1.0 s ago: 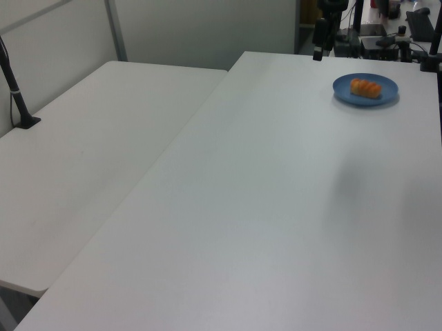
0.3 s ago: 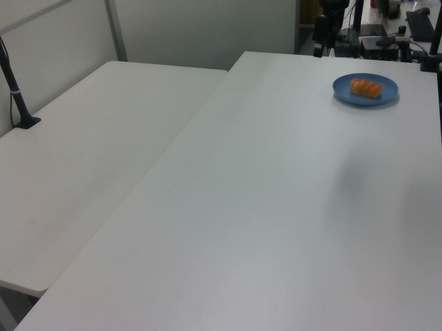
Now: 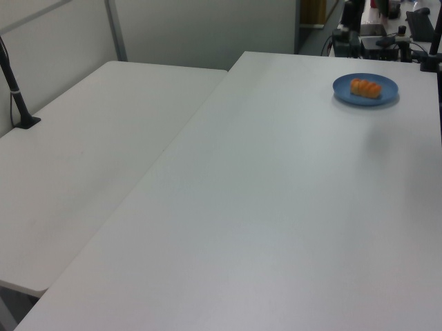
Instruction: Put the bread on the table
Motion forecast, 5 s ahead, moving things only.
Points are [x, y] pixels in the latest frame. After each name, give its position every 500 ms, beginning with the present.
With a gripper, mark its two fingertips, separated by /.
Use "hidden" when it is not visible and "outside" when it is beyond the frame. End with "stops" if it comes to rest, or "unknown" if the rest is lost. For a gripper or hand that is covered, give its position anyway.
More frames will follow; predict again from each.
orange bread roll: [365, 88] [365, 88] [365, 88] [365, 88] [366, 88] [361, 77] [353, 60] [329, 79] [322, 160] [322, 245] [333, 294]
black robot gripper: [342, 37]/[352, 35] [366, 45]/[375, 41] [371, 71]/[380, 61] [361, 91]/[373, 79] [363, 92]/[367, 85] [359, 81]/[363, 75] [352, 65]/[355, 59] [329, 84]/[331, 76] [322, 166]/[324, 156] [322, 252]/[323, 240] [329, 307]/[333, 289]

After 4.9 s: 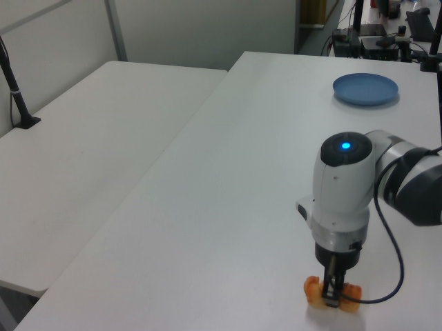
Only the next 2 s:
black robot gripper: [331, 305]/[333, 290] [323, 316]/[334, 283] [323, 319]/[334, 283] [304, 273]/[315, 243] [308, 133]/[318, 117]

